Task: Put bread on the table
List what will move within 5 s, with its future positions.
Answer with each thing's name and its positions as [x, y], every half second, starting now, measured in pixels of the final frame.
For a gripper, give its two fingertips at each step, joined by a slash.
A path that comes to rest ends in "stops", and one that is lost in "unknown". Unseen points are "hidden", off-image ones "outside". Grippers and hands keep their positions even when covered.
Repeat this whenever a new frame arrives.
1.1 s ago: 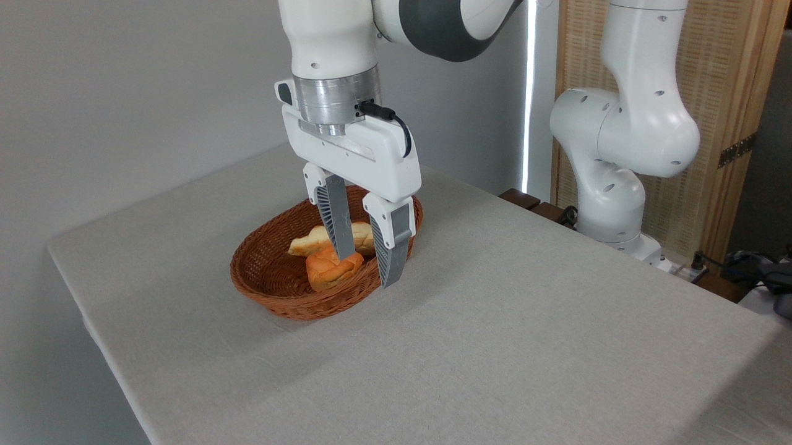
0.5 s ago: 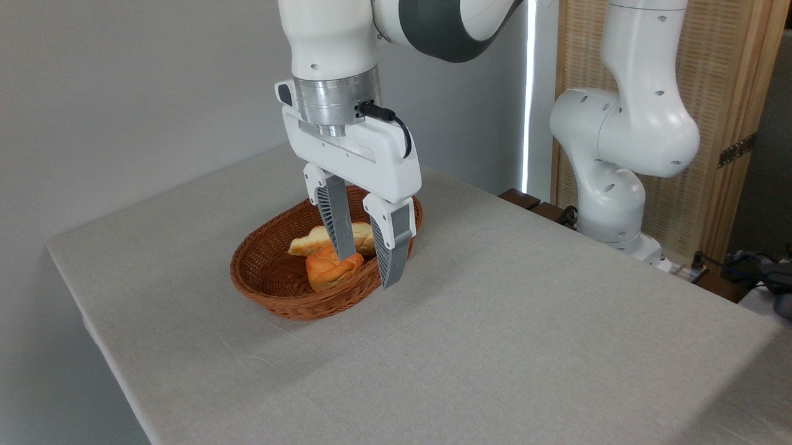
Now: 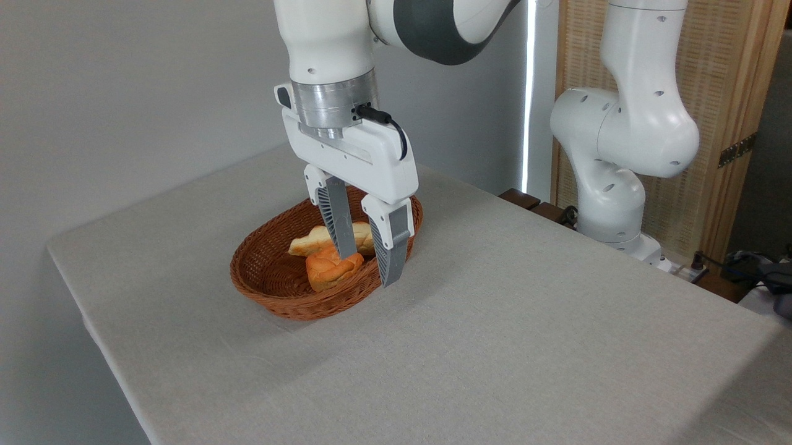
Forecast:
long pale twisted bread: [344, 241] [344, 241] [344, 241] [344, 241] [344, 241] [343, 240] [341, 236] [338, 233] [320, 233] [340, 267] [355, 285]
robot gripper: [387, 284]/[346, 257] [374, 271]/[346, 242] [361, 257]/[346, 228] [355, 248]/[355, 216] [357, 247]/[361, 217] [357, 245]/[361, 217] [354, 239]/[357, 217] [352, 232]/[353, 216] [338, 230]/[336, 216] [362, 262]/[352, 246] [378, 278]/[366, 262]

